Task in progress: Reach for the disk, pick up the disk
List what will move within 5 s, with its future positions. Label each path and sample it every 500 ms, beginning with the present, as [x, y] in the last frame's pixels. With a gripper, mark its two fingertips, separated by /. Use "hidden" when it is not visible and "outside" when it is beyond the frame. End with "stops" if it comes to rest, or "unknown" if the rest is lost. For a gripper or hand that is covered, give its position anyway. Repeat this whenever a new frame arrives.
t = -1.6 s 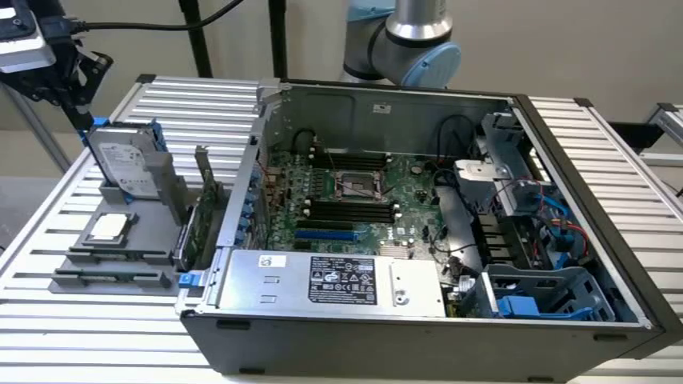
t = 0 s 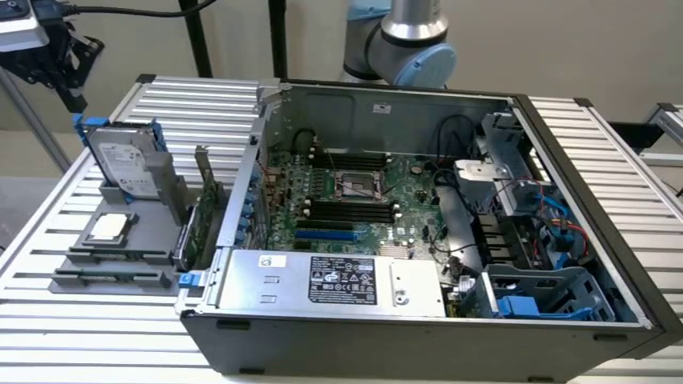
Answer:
gripper: [85, 114]/[85, 114] [91, 104]/[91, 104] [96, 97]/[96, 97] stops

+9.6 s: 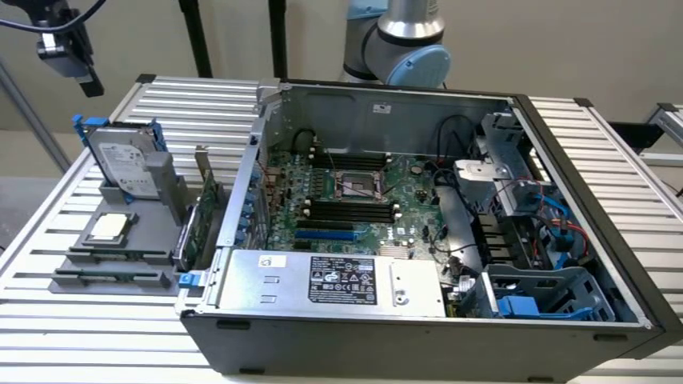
gripper: [100, 99]/[100, 98] [100, 99]/[100, 99] [99, 99]/[100, 99] [99, 99]/[99, 99] [99, 100]/[99, 100] [92, 102]/[92, 102] [89, 104]/[89, 104] [92, 104]/[92, 104] [92, 105]/[92, 105] [91, 106]/[92, 106] [89, 110]/[89, 110]

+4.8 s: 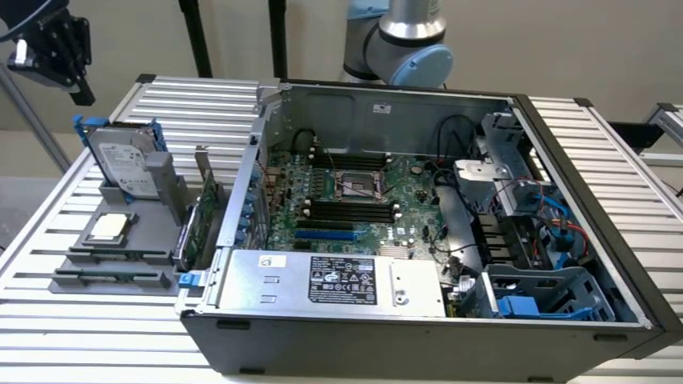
gripper: [90, 109]/[90, 108] [87, 112]/[88, 111] [84, 117]/[90, 108] [82, 124]/[94, 105] [82, 131]/[97, 104] [85, 136]/[100, 109] [88, 141]/[103, 113] [91, 143]/[106, 116] [93, 145]/[109, 118] [95, 148]/[111, 121] [98, 150]/[113, 123]

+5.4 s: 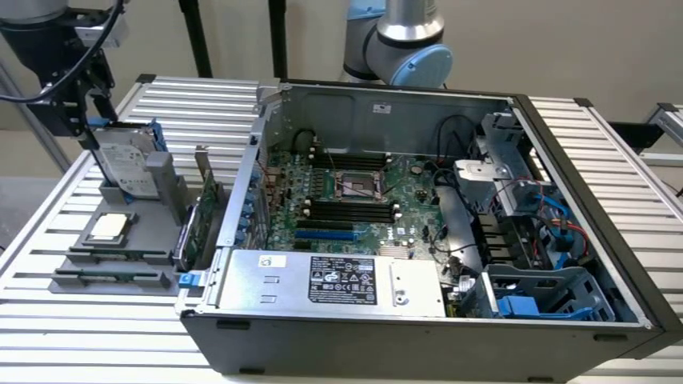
gripper: [99, 152]/[114, 124] [100, 153]/[115, 126] [102, 153]/[116, 127] [105, 152]/[116, 131] [106, 151]/[116, 133] [107, 151]/[116, 134] [108, 150]/[115, 136] [109, 150]/[114, 139] stops

